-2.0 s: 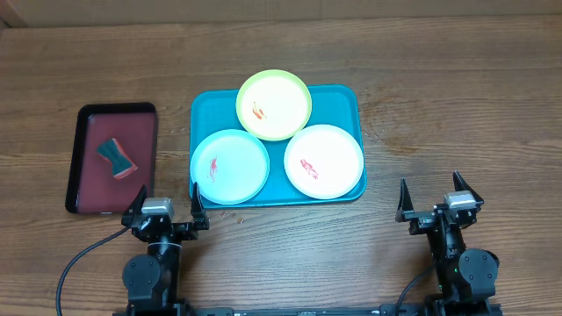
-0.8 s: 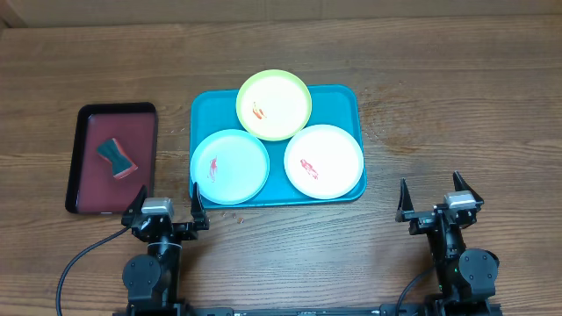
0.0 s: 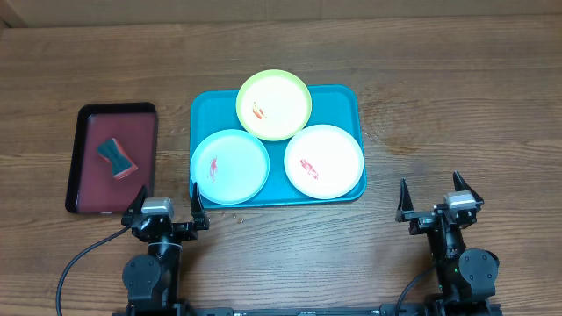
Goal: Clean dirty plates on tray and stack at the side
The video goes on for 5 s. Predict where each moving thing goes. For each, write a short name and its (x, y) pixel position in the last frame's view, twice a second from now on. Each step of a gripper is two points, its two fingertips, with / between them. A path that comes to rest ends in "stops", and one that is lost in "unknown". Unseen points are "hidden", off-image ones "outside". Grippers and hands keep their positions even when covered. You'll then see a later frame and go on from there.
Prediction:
left gripper: (144, 185)/(196, 183) (144, 185)/(196, 183) (144, 185)/(196, 183) (144, 185)/(196, 183) (144, 185)/(196, 183) (144, 185)/(196, 183) (144, 185)/(196, 183) (139, 180)/(194, 179) (130, 170)/(190, 172) (110, 123)/(194, 128) (99, 116)/(164, 101)

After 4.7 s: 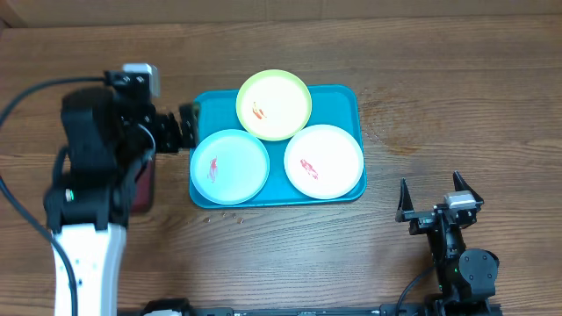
left gripper: (114, 104)/(196, 104) (89, 124)/(142, 100) (71, 126)/(107, 92) (82, 140)/(117, 108) (95, 156)/(128, 133) (99, 158)/(121, 138) (102, 163)/(124, 146) (104, 167)/(133, 146) (103, 167)/(140, 139) (105, 169)/(137, 145) (107, 171)/(136, 151)

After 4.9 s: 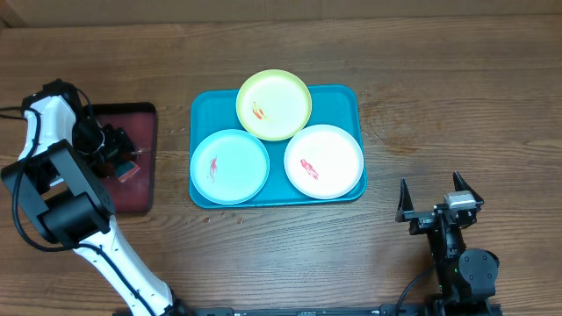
green and pink sponge: (120, 162) (124, 163) (123, 160) (120, 160) (113, 153) (110, 143) (101, 134) (95, 132) (136, 132) (216, 137) (246, 164)
left gripper: (106, 170)/(134, 150) (110, 175)/(141, 156) (114, 171)/(138, 158) (113, 166)/(128, 158) (106, 155)/(116, 149) (102, 144)/(112, 139) (93, 135)/(103, 129) (87, 134)/(97, 128) (129, 134)/(137, 129) (210, 139)/(220, 135) (240, 164)/(251, 163)

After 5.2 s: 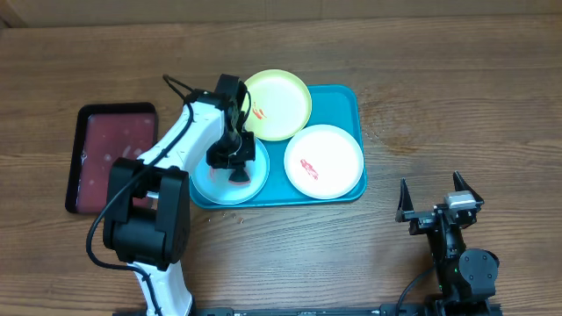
left gripper: (234, 166)/(245, 165) (207, 146)/(235, 139) (173, 118)/(208, 105) (153, 101)/(192, 85) (153, 101)/(192, 85) (153, 103)/(193, 88) (153, 103)/(193, 88) (153, 104)/(194, 89) (154, 105)/(194, 91) (154, 109)/(193, 95) (158, 118)/(194, 104)
right gripper: (403, 178)/(456, 171) (403, 178)/(456, 171) (407, 175)/(464, 165) (442, 226)/(523, 210) (472, 208)/(560, 206) (376, 104)/(425, 54) (322, 100)/(355, 72) (281, 120)/(299, 115) (265, 144)/(276, 150) (263, 155)/(273, 161) (263, 159)/(272, 164)

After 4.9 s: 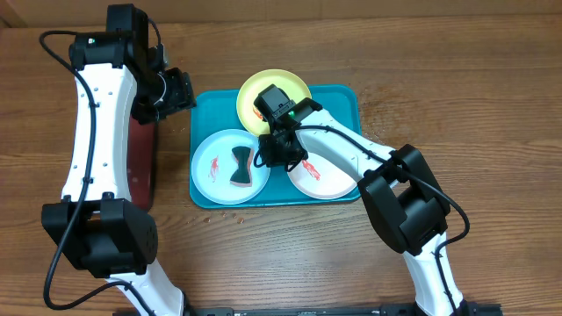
green and pink sponge: (241, 166) (241, 166) (241, 166) (241, 166) (241, 166) (241, 167) (217, 169) (209, 157) (226, 165) (236, 176) (210, 171)
left gripper: (155, 115)/(191, 101) (169, 130)/(207, 118) (189, 143)/(223, 133) (208, 156)/(239, 149) (225, 166)/(251, 162) (230, 169)/(247, 164) (211, 170)/(223, 167) (204, 158)/(215, 155) (220, 165)/(232, 163) (230, 176)/(241, 174) (205, 171)/(216, 168)

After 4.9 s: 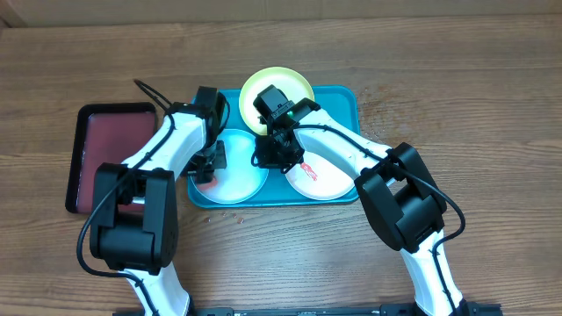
green and pink sponge: (205, 171) (230, 170) (248, 167) (236, 154) (225, 146) (215, 160) (201, 169) (168, 157) (135, 145) (129, 143) (129, 143)
light blue plate: (228, 167) (229, 167) (230, 167) (229, 165) (228, 164) (229, 166) (228, 163) (219, 147) (211, 131) (216, 108) (219, 105)
left gripper: (200, 171)/(212, 169) (225, 170)/(236, 167) (242, 166)/(252, 163) (230, 154)/(241, 152) (219, 147)/(231, 146) (210, 159)/(222, 159) (196, 167)/(207, 167) (162, 158)/(171, 154) (128, 148)/(135, 141) (122, 146)/(128, 139) (122, 146)/(128, 139)
right gripper: (261, 160)/(266, 163) (262, 160)/(267, 163) (262, 160)/(268, 163) (262, 160)/(267, 163) (262, 160)/(267, 163) (262, 160)/(267, 163) (260, 156)/(265, 160) (251, 137)/(256, 141) (242, 119)/(248, 122) (237, 94)/(243, 98) (245, 91)/(250, 95)

